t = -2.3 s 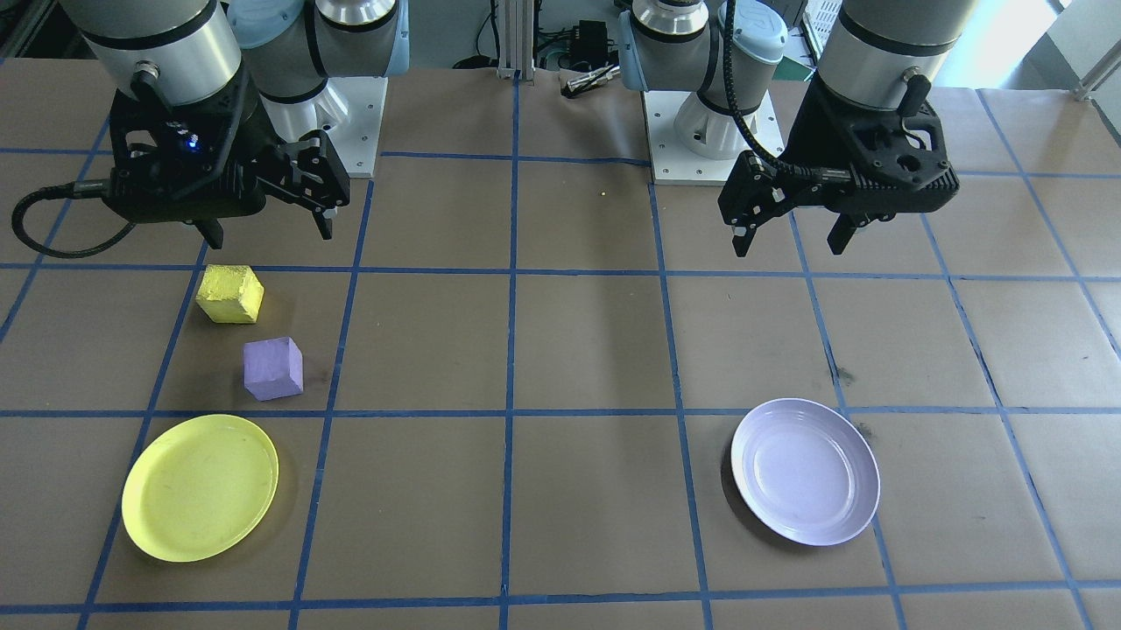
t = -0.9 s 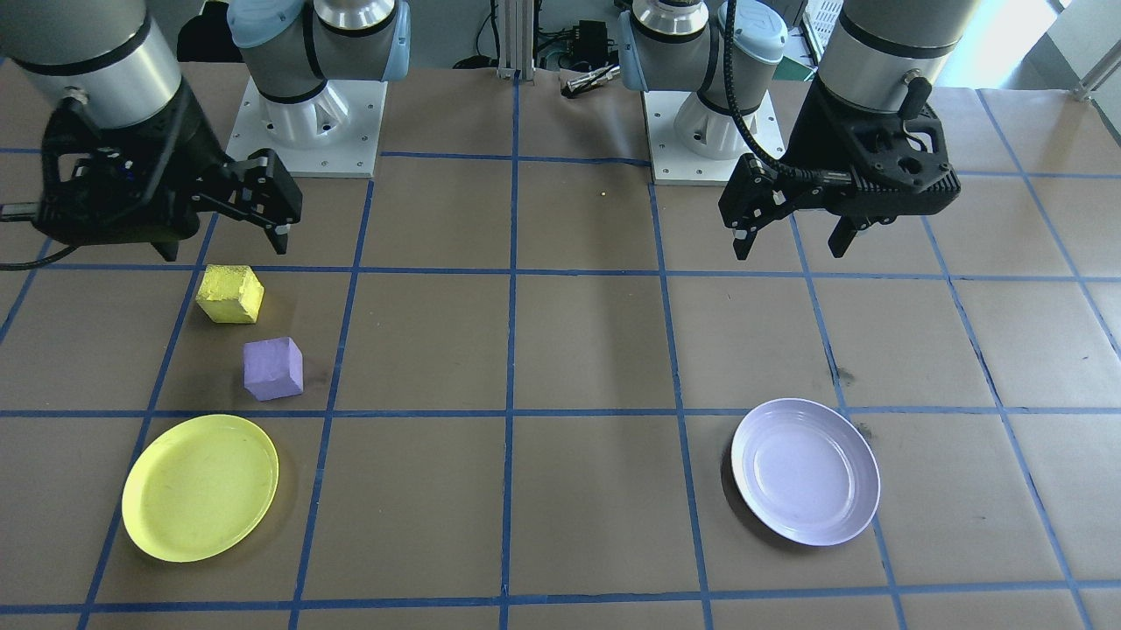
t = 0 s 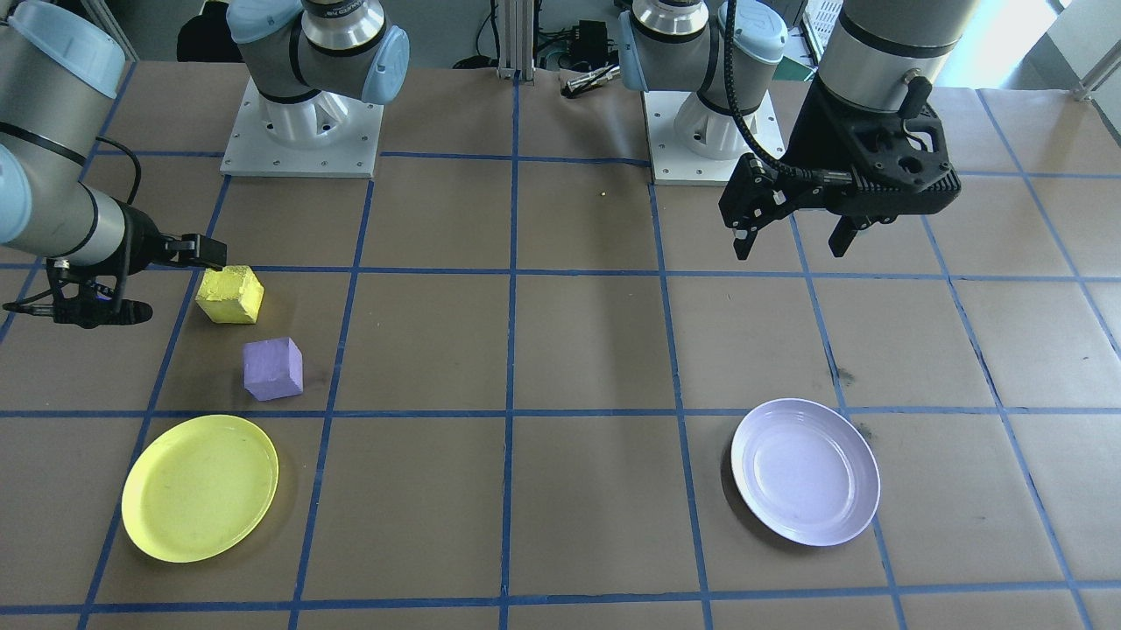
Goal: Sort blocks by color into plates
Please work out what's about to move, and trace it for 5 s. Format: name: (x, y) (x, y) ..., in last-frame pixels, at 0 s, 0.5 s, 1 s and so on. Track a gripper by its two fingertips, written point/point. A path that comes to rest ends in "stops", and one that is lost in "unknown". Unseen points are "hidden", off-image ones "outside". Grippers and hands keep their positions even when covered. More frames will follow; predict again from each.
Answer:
yellow block: (229, 294) (230, 294) (228, 296) (218, 306) (199, 374) (189, 426) (192, 446) (195, 467) (194, 474) stops
robot's right gripper: (218, 264)/(148, 263) (253, 278)/(203, 277) (245, 291)/(220, 290) (228, 297)/(199, 296) (200, 352)/(164, 351) (216, 426)/(173, 428) (221, 441)/(180, 444) (233, 441)/(157, 446) (247, 430)/(172, 435) (289, 382)/(219, 390) (301, 367)/(251, 374)

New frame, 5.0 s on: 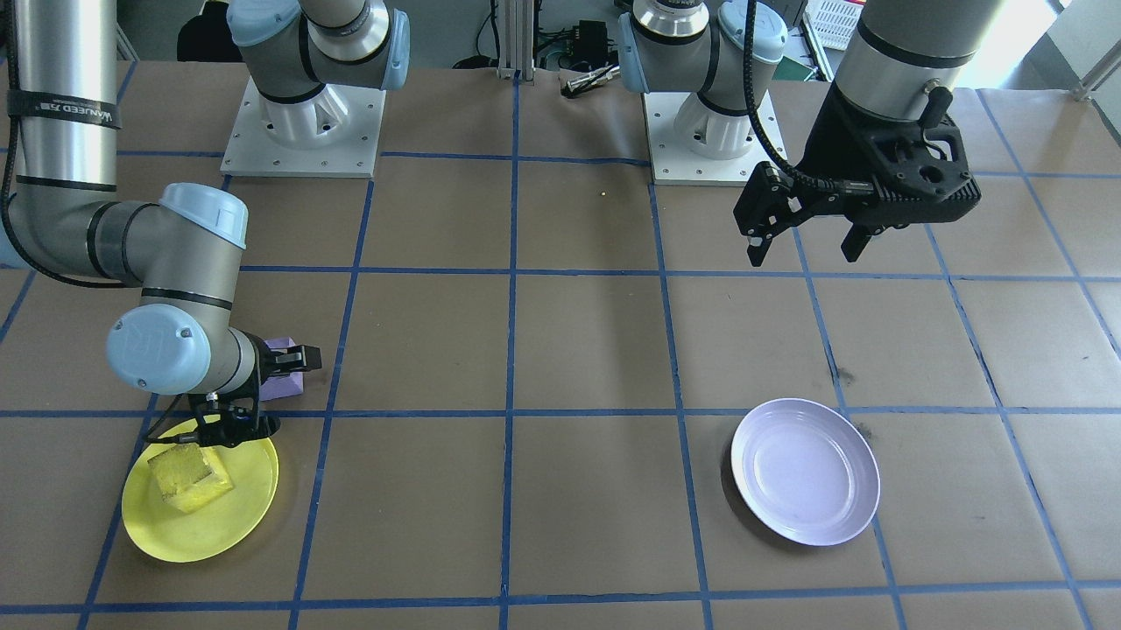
purple block: (273, 367) (306, 370) (338, 373) (387, 371) (473, 359) (554, 349) (587, 355) (608, 359) stops
robot's left gripper: (846, 254)/(758, 259) (847, 254)/(759, 258) (847, 254)/(759, 258) (847, 255)/(759, 259) (848, 255)/(759, 260) (848, 256)/(759, 260) (846, 256)/(758, 261) (845, 257)/(757, 262) (820, 275)/(738, 283) (744, 305)/(679, 330) (679, 324)/(619, 352)
robot's right gripper: (300, 367)/(252, 373) (288, 365)/(274, 367) (314, 369)/(298, 370) (405, 370)/(386, 369) (494, 352)/(475, 351) (574, 331)/(549, 330) (622, 327)/(560, 328) (602, 337)/(536, 342) (477, 335)/(402, 337) (329, 267)/(245, 258) (290, 186)/(201, 172)

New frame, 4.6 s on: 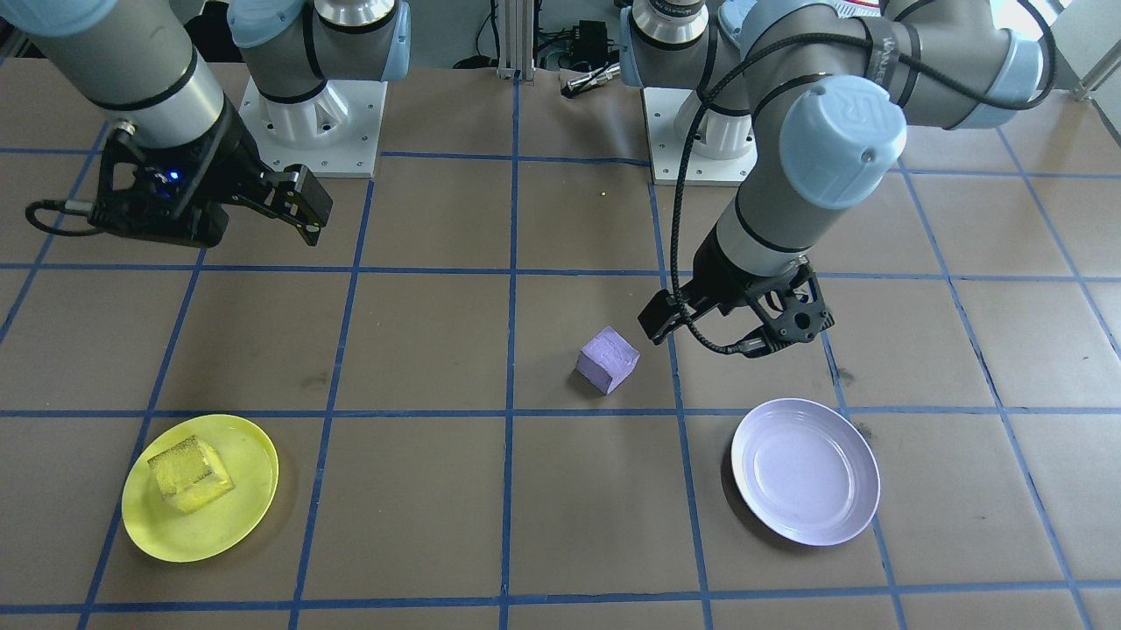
purple block: (608, 359) (608, 359) (608, 359) (608, 359) (608, 359) (629, 359) (688, 361) (760, 383) (833, 432) (820, 461) (807, 489)
robot's left gripper: (718, 311)/(655, 338) (672, 327)/(613, 355) (657, 343)/(602, 370) (644, 347)/(589, 372) (619, 356)/(600, 364) (610, 364)/(610, 364) (640, 357)/(640, 357) (778, 383)/(778, 383) (839, 434)/(836, 434) (858, 461)/(790, 458) (869, 457)/(799, 455)
robot's right gripper: (310, 233)/(225, 222) (291, 182)/(203, 169) (293, 174)/(206, 161) stops

